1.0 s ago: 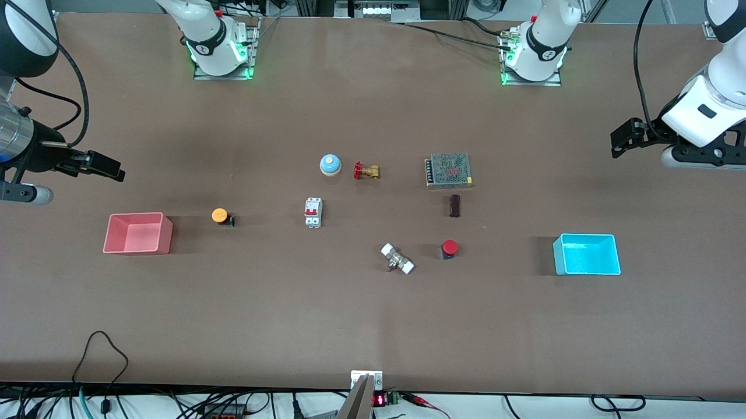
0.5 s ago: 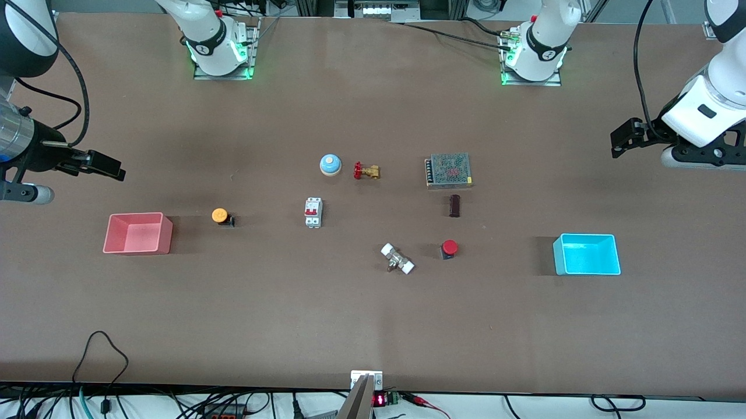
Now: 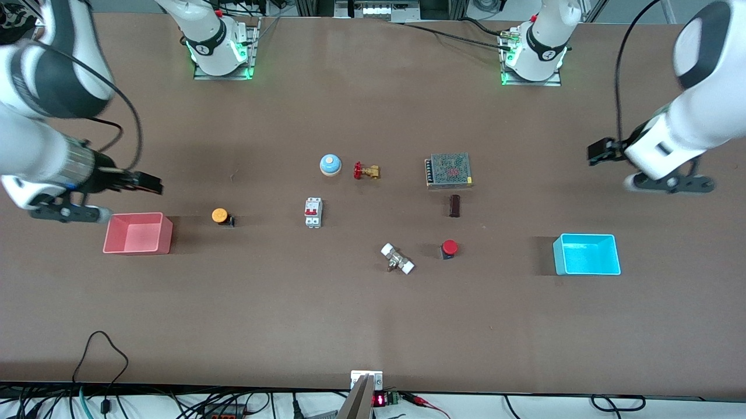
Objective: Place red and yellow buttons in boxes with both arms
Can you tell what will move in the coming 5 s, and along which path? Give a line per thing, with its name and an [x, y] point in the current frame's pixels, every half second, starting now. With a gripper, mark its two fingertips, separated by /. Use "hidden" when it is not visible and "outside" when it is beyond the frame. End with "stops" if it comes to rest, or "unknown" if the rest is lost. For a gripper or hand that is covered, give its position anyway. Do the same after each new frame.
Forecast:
yellow push button: [223, 216] [223, 216] [223, 216] [223, 216] [223, 216] [223, 216] [223, 216] [174, 216] [125, 215] [137, 228] [142, 230]
red push button: [449, 249] [449, 249] hidden hidden hidden hidden hidden hidden [596, 248] [590, 249] [583, 247]
robot's left gripper: [593, 162]/[637, 164] [517, 205]/[556, 199] [450, 246]/[486, 242] [441, 258]/[474, 254] [434, 252]/[464, 250] [435, 253]/[456, 251] [441, 255]/[453, 254] [490, 252]/[503, 250] [581, 251]/[596, 250] [588, 254]/[602, 254] [577, 253]/[590, 254]
robot's right gripper: [120, 187]/[158, 190] [163, 204]/[196, 205] [194, 217]/[225, 219] [202, 218]/[232, 219] [206, 220]/[236, 221] [213, 220]/[236, 221] [219, 220]/[232, 220] [198, 221]/[212, 221] [121, 222]/[137, 221] [132, 233]/[146, 232] [139, 234]/[152, 234]

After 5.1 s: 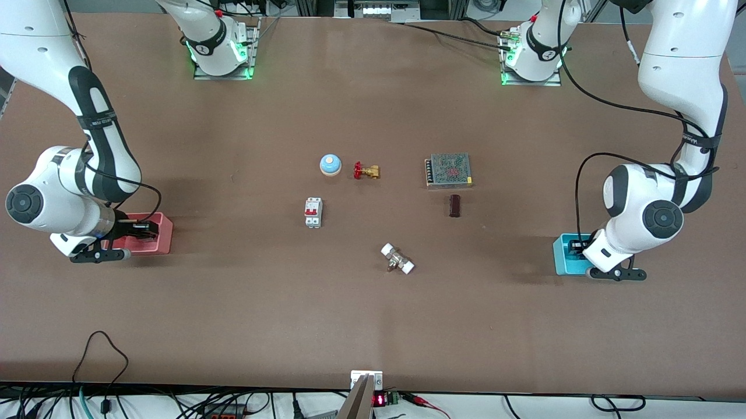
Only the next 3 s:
robot's left gripper: [577, 253]/[590, 253] [576, 253]/[609, 253] [603, 232]/[643, 233] [612, 188]/[660, 191] [633, 168]/[681, 168] [624, 161]/[673, 163] [623, 162]/[672, 163]
robot's right gripper: [139, 234]/[153, 233] [137, 234]/[151, 233] [136, 233]/[149, 233] [129, 234]/[154, 233] [115, 235]/[147, 234] [93, 221]/[130, 217] [83, 173]/[128, 171]

